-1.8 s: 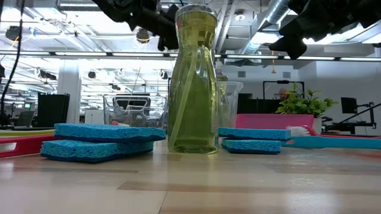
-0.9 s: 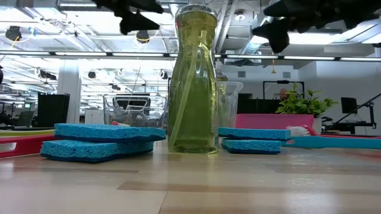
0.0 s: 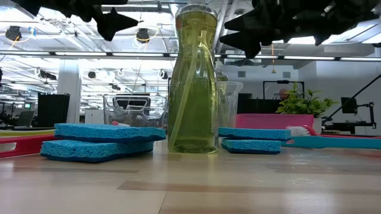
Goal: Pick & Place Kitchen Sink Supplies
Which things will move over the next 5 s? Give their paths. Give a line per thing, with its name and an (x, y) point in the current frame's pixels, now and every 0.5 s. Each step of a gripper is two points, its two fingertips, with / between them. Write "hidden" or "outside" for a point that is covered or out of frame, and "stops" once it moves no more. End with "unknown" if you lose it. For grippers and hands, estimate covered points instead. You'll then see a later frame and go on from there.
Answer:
yellow soap pump bottle: hidden hidden hidden hidden hidden hidden hidden hidden (213, 45) (215, 24) (215, 38)
right gripper: (218, 39)/(224, 25) (210, 43)/(212, 32) (198, 42)/(197, 32) (194, 41)/(192, 33) (195, 40)/(193, 33) (195, 39)/(193, 33) (196, 37)/(194, 34) (199, 26)/(198, 24) (208, 0)/(207, 0) (211, 0)/(210, 0) (210, 6)/(208, 5)

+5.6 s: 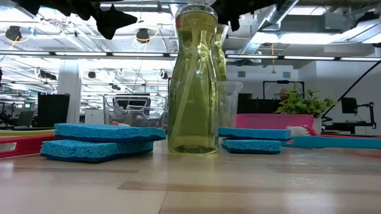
yellow soap pump bottle: (214, 56) (219, 65) (222, 77) (223, 85) (222, 90) (222, 95) stops
right gripper: (208, 13)/(207, 11) (213, 23)/(212, 20) (215, 37)/(213, 34) (214, 48)/(212, 45) (213, 53)/(212, 50) (213, 58)/(211, 55) (213, 61)/(211, 58) (220, 63)/(210, 58) (225, 62)/(212, 58) (236, 51)/(229, 45) (254, 37)/(253, 27)

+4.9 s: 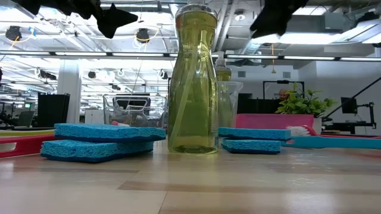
left gripper: (139, 18)/(125, 0) (153, 19)/(141, 0) (167, 19)/(156, 0) (178, 17)/(169, 0) (181, 13)/(174, 0) (186, 9)/(179, 0) (195, 8)/(189, 0) (204, 7)/(202, 0) (207, 3)/(208, 0) (210, 4)/(212, 1) (213, 4)/(215, 1)
right gripper: (252, 38)/(249, 29) (263, 33)/(265, 21) (274, 28)/(280, 13) (275, 28)/(281, 12) (277, 23)/(288, 8) (279, 18)/(293, 2) (281, 15)/(296, 0) stops

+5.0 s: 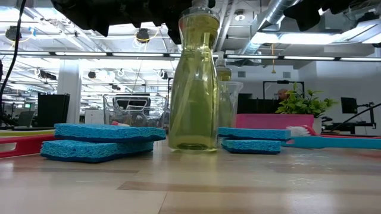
yellow soap pump bottle: (195, 75) (190, 48) (184, 32) (176, 23) (176, 23) (182, 36) (189, 50) (193, 61) (195, 68) (194, 75) (194, 81)
left gripper: (213, 4)/(215, 1) (205, 1)/(207, 0) (193, 0)/(196, 0) (180, 0)/(183, 0) (178, 0)/(180, 0) (185, 7)/(187, 6) (191, 13)/(193, 11) (196, 20)/(198, 17) (199, 26)/(200, 23) (199, 32)/(200, 30) (198, 38)/(200, 36)

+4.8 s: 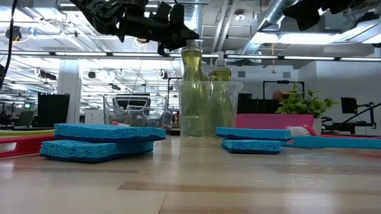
yellow soap pump bottle: (193, 80) (195, 83) (198, 96) stops
left gripper: (198, 38)/(199, 36) (199, 39)/(202, 36) (197, 59)/(204, 52) (193, 59)/(203, 53) (190, 61)/(202, 56) (181, 58)/(190, 50) (167, 50)/(171, 38) (152, 46)/(150, 30) (149, 44)/(146, 27) (149, 43)/(146, 26) (150, 42)/(147, 23)
right gripper: (283, 13)/(297, 0) (283, 13)/(297, 0) (283, 13)/(297, 0) (283, 13)/(297, 0) (283, 13)/(297, 0) (281, 11)/(294, 0) (277, 7)/(290, 0) (261, 31)/(268, 23) (269, 69)/(269, 66) (294, 97)/(291, 96) (321, 127)/(314, 126)

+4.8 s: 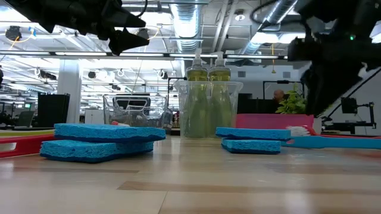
red dish brush: (338, 136) (338, 136) (338, 133) (327, 103) (310, 94) (292, 90) (274, 86) hidden hidden hidden hidden
right gripper: (313, 117)/(307, 115) (332, 141)/(326, 143) (330, 137)/(328, 139) (312, 105)/(309, 106) (295, 94)/(292, 95) (279, 89)/(276, 89) (263, 83)/(259, 84) (261, 88)/(256, 89) (267, 70)/(261, 70) (289, 68)/(284, 66) (317, 83)/(311, 82)

